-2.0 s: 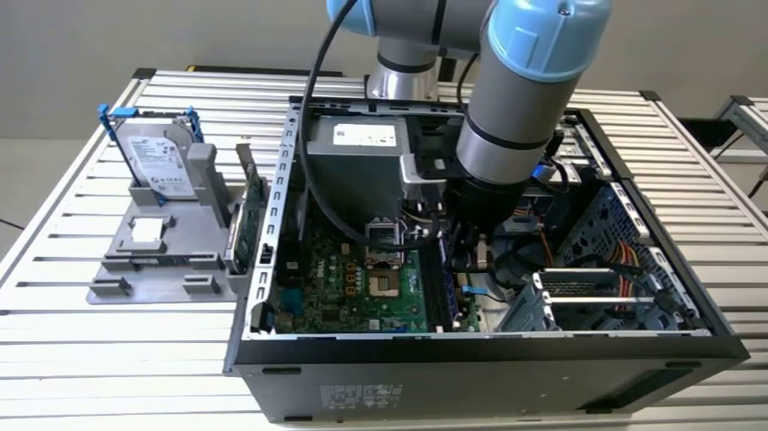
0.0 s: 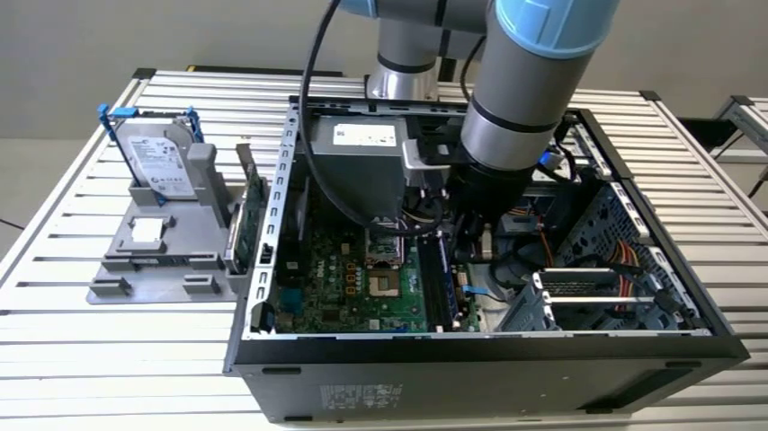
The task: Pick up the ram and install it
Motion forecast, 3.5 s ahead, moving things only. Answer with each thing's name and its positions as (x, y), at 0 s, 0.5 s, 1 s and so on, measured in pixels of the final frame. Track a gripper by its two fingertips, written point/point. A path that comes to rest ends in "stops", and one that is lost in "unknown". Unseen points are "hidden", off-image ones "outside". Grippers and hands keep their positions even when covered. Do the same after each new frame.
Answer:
gripper: (456, 260)/(456, 260) (457, 258)/(457, 258) (457, 256)/(457, 256) (458, 254)/(458, 254) (459, 252)/(459, 252) (460, 249)/(460, 249) stops

